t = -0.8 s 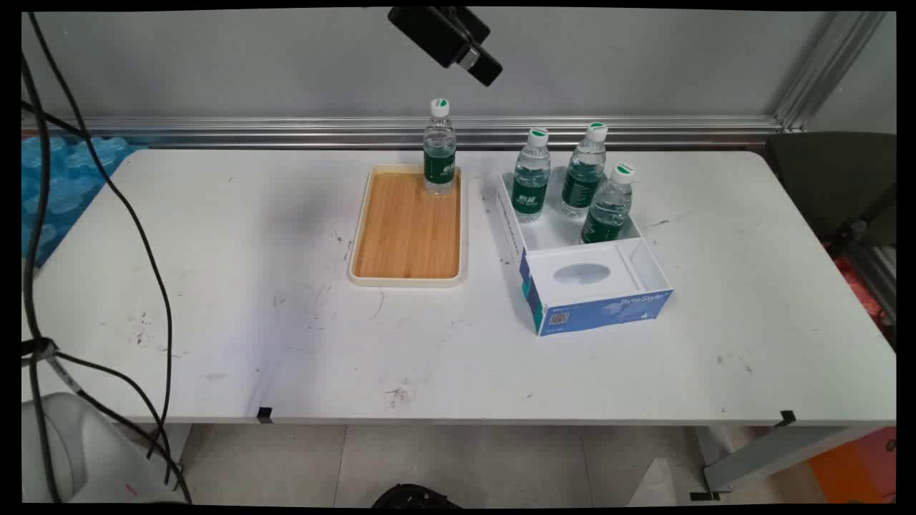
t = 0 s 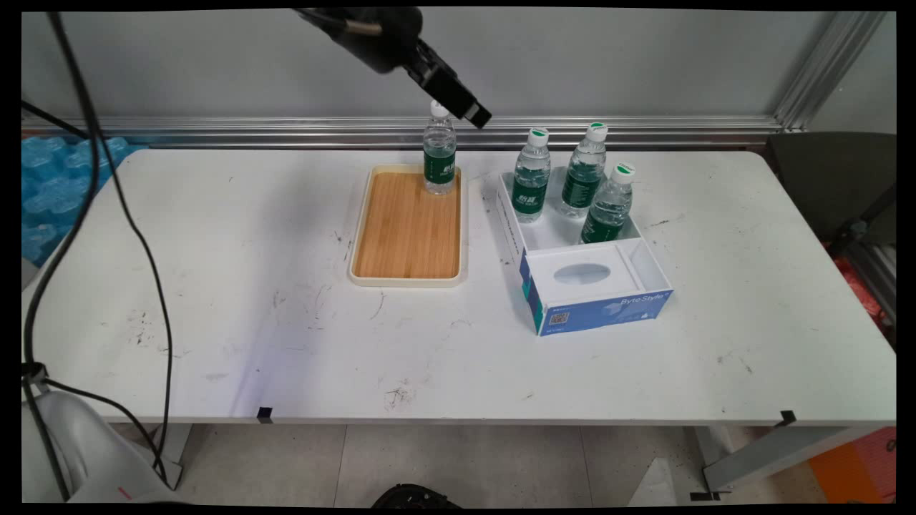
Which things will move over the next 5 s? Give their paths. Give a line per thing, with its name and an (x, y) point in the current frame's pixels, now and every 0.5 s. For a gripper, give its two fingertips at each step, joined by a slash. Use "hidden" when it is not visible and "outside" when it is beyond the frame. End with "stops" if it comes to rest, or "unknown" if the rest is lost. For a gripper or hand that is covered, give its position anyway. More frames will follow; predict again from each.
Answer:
water bottle with green label: (531, 177) (531, 177) (531, 177) (531, 177) (531, 175) (531, 167) (535, 142) (507, 111) (469, 118) (437, 136) (437, 159)
black robot gripper: (482, 123)/(487, 106) (503, 146)/(507, 127) (524, 168)/(528, 147) (542, 181)/(544, 159) (549, 182)/(551, 160) (547, 172)/(549, 153) (550, 147)/(552, 130) (524, 118)/(526, 99) (477, 124)/(487, 109) (436, 143)/(454, 130) (436, 169)/(456, 156)

